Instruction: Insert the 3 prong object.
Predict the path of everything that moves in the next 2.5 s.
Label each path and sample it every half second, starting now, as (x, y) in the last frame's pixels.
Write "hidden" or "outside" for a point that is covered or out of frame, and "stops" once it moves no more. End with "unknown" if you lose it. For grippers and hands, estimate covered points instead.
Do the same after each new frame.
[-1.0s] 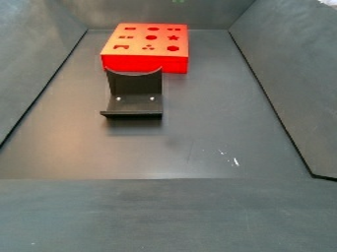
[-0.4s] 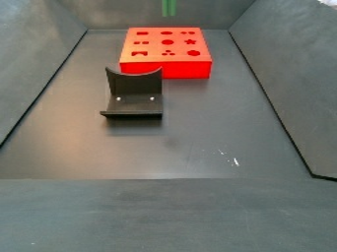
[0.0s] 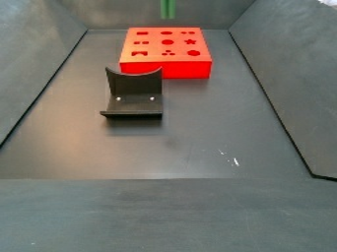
green three-prong peg: (168, 6) (164, 11) (166, 15) (166, 19) (168, 24) (171, 27)

